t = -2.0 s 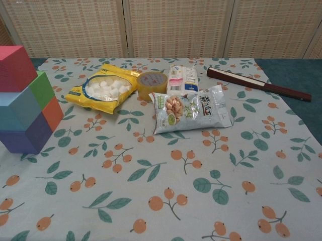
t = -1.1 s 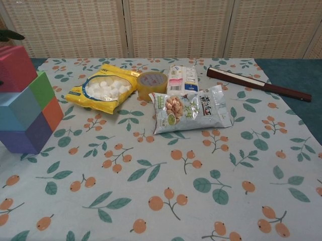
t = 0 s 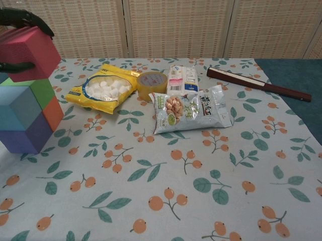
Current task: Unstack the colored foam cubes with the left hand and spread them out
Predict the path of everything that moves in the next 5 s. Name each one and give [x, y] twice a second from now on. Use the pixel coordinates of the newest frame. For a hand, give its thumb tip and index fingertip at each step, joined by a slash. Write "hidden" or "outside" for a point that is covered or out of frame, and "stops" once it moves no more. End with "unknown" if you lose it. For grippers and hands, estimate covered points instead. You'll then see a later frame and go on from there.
red foam cube: [29, 54] [114, 108] [133, 137] [141, 143] stops
light blue foam cube: [14, 108] [14, 108] [14, 108] [14, 108] [14, 108] [14, 108] [20, 110] [64, 126] [82, 133] [82, 133] [84, 139]
purple foam cube: [24, 132] [24, 132] [24, 132] [24, 132] [24, 132] [24, 132] [26, 132] [44, 133] [51, 133] stops
left robot hand: [34, 65]/[53, 36] [121, 121]/[142, 94] [135, 151]/[163, 110] [105, 134]/[135, 86] [45, 128]/[74, 78] [7, 69]/[26, 51] outside [84, 136]/[118, 80] [80, 135]/[110, 90] [72, 145]/[99, 105] [81, 149]/[105, 117]

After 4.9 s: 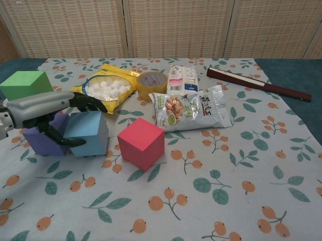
light blue foam cube: [87, 134] [71, 162] [70, 171] [69, 175] stops
green foam cube: [28, 90] [28, 90] [28, 90] [28, 90] [28, 90] [28, 90] [28, 90] [70, 82] [110, 112] [112, 117] [109, 116]
yellow bag of white balls: [104, 88] [104, 88] [104, 88] [104, 88] [104, 88] [104, 88] [104, 88] [104, 88] [109, 83] [108, 82] [105, 87]
left robot hand: [86, 142]/[107, 112] [65, 175]/[98, 135] [48, 185]/[89, 133] [15, 144]/[49, 89] [2, 95]/[13, 50] [26, 99]/[42, 60] [43, 96]/[50, 84] [82, 88]/[87, 78] [122, 122]/[127, 111] [125, 128]/[133, 115] [123, 127]/[145, 88]

